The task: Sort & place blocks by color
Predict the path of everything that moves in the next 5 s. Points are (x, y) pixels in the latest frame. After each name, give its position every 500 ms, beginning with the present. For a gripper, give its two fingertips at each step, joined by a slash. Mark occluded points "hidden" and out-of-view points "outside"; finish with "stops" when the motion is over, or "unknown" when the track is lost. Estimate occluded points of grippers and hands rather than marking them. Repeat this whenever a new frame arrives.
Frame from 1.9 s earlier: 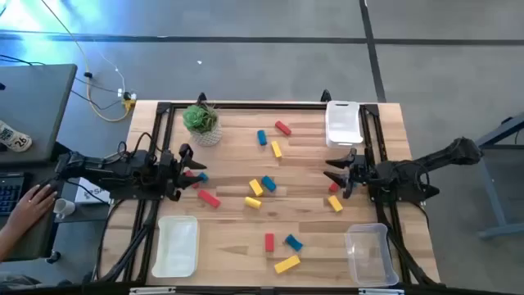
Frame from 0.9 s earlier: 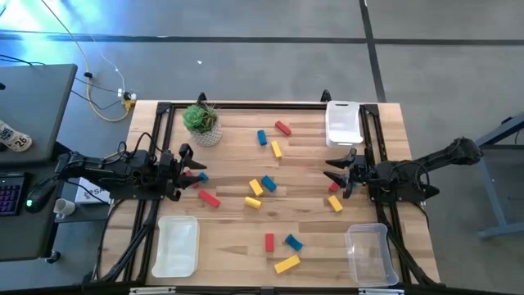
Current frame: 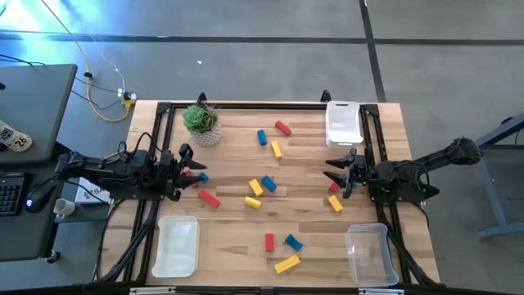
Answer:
robot's right gripper: (323, 172)/(325, 162) (323, 172)/(325, 162) (323, 172)/(325, 162) (323, 172)/(325, 162) (323, 172)/(325, 162) (323, 172)/(325, 162) (324, 170)/(325, 163) (328, 163)/(327, 159) (338, 153)/(335, 148) (334, 166)/(339, 163) (327, 196)/(335, 192)

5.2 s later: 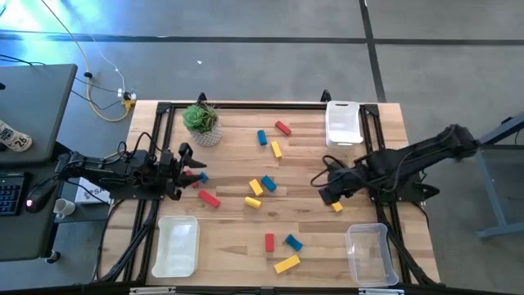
robot's left gripper: (207, 167)/(204, 176) (207, 166)/(204, 175) (207, 165)/(205, 174) (207, 165)/(204, 174) (207, 165)/(205, 174) (207, 166)/(204, 174) (206, 163)/(204, 171) (205, 157)/(203, 163) (206, 151)/(206, 159) (211, 158)/(213, 166) (203, 172)/(207, 178)
robot's right gripper: (325, 198)/(334, 194) (334, 202)/(343, 197) (332, 206)/(340, 199) (333, 207)/(339, 199) (334, 211)/(341, 204) (331, 210)/(335, 207) (307, 192)/(311, 190) (311, 152)/(316, 150) (335, 126)/(339, 125) (344, 118)/(348, 116) (341, 122)/(345, 120)

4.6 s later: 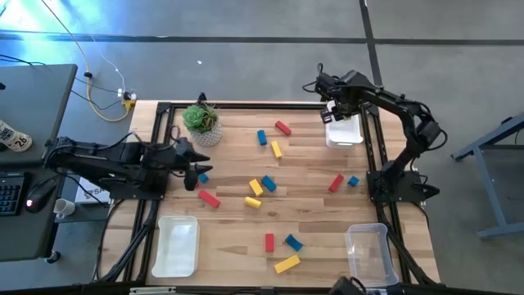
robot's left gripper: (210, 160)/(213, 167) (201, 174)/(205, 180) (200, 177)/(205, 182) (198, 176)/(204, 181) (198, 174)/(203, 180) (198, 175)/(204, 181) (200, 176)/(203, 180) (207, 174)/(210, 177) (208, 171)/(210, 175) (193, 194)/(194, 199) (174, 219)/(176, 223)
robot's right gripper: (343, 118)/(347, 116) (341, 124)/(346, 121) (340, 126)/(346, 122) (340, 126)/(347, 121) (340, 126)/(347, 121) (339, 127)/(346, 122) (335, 120)/(343, 115) (320, 126)/(328, 122) (304, 154)/(311, 148) (297, 179)/(303, 171) (289, 190)/(291, 180)

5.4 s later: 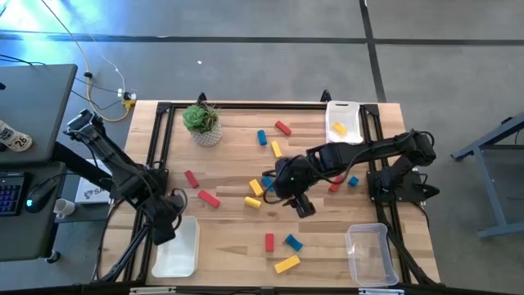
robot's left gripper: (165, 228)/(167, 234) (172, 241)/(174, 248) (170, 244)/(172, 251) (173, 246)/(175, 253) (173, 246)/(176, 256) (173, 247)/(177, 257) (174, 246)/(178, 257) (175, 245)/(179, 256) (177, 244)/(181, 255) (184, 240)/(185, 252) (193, 233)/(191, 246)
robot's right gripper: (284, 206)/(278, 195) (281, 219)/(273, 209) (281, 232)/(271, 225) (276, 235)/(266, 231) (273, 238)/(263, 236) (273, 240)/(262, 238) (274, 240)/(264, 238) (274, 241)/(269, 239) (274, 237)/(270, 233) (262, 222)/(261, 216) (269, 211)/(270, 205)

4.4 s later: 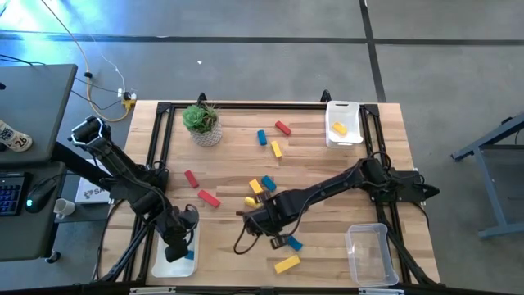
robot's left gripper: (182, 241)/(184, 252) (191, 234)/(190, 247) (204, 222)/(200, 235) (212, 212)/(208, 224) (215, 205)/(212, 217) (218, 198)/(216, 210) (220, 191)/(220, 202) (229, 182)/(229, 193) (235, 177)/(236, 187) stops
robot's right gripper: (265, 225)/(263, 219) (265, 213)/(266, 207) (285, 211)/(288, 205) (287, 218)/(291, 213) (288, 221)/(291, 215) (313, 210)/(317, 205) (354, 222)/(359, 218) (371, 250)/(377, 247) (369, 260)/(374, 257) (366, 263)/(375, 258) (366, 258)/(376, 253)

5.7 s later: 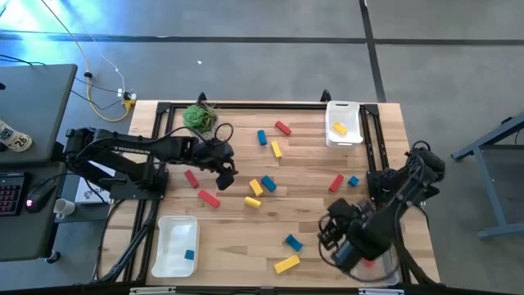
robot's left gripper: (233, 162)/(238, 172) (233, 160)/(238, 170) (227, 161)/(233, 169) (223, 159)/(231, 166) (216, 158)/(225, 164) (216, 157)/(225, 164) (216, 157)/(225, 164) (216, 157)/(225, 164) (216, 157)/(225, 164) (216, 158)/(225, 164) (217, 162)/(225, 170)
robot's right gripper: (329, 219)/(339, 211) (310, 183)/(318, 174) (287, 149)/(294, 141) (280, 125)/(289, 119) (273, 145)/(280, 138) (271, 152)/(278, 146) (273, 155)/(279, 150) (278, 155)/(280, 152) (291, 147)/(293, 145) (311, 134)/(314, 131) (341, 129)/(344, 128)

